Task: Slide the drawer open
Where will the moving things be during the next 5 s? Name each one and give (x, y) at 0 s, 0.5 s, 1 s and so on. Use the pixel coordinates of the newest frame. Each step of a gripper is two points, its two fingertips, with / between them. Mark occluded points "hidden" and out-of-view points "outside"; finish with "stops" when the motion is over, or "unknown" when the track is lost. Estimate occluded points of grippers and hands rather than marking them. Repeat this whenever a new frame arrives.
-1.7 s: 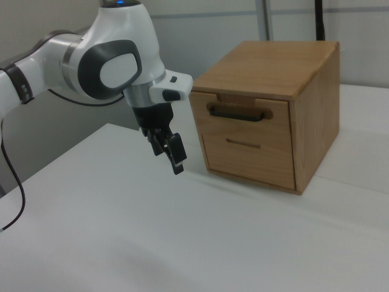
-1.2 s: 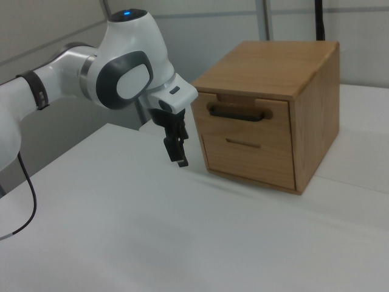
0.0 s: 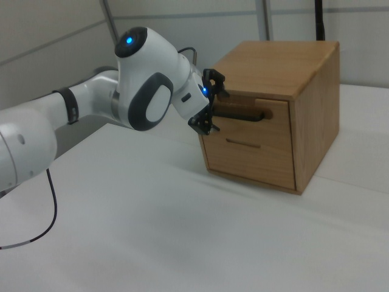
wooden drawer with black handle: (243, 120) (243, 120) (243, 120) (243, 120) (243, 120) (241, 122) (238, 125) (236, 128) (234, 131) (231, 135) (228, 139)
gripper: (217, 129)/(227, 98) (225, 128)/(232, 96) (227, 131)/(234, 101) (231, 127)/(235, 108) (235, 121)/(236, 116) (235, 121)/(236, 116) (229, 126)/(231, 121) (222, 134)/(223, 129) (215, 141)/(216, 135) (209, 144)/(210, 139) (205, 150)/(206, 144)

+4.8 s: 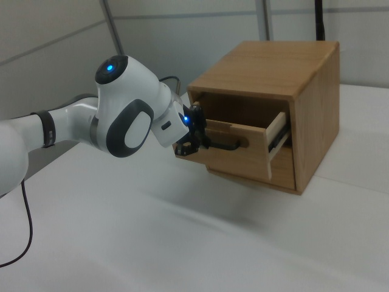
wooden drawer with black handle: (230, 137) (227, 142) (224, 146) (222, 148) (221, 150) stops
gripper: (206, 147)/(208, 142) (201, 159)/(203, 154) (196, 165)/(199, 160) (187, 171)/(190, 166) (185, 159)/(188, 153) (171, 168)/(184, 147) (154, 176)/(161, 153) (162, 171)/(152, 154) (166, 172)/(142, 163) (165, 172)/(140, 162) (164, 172)/(138, 162)

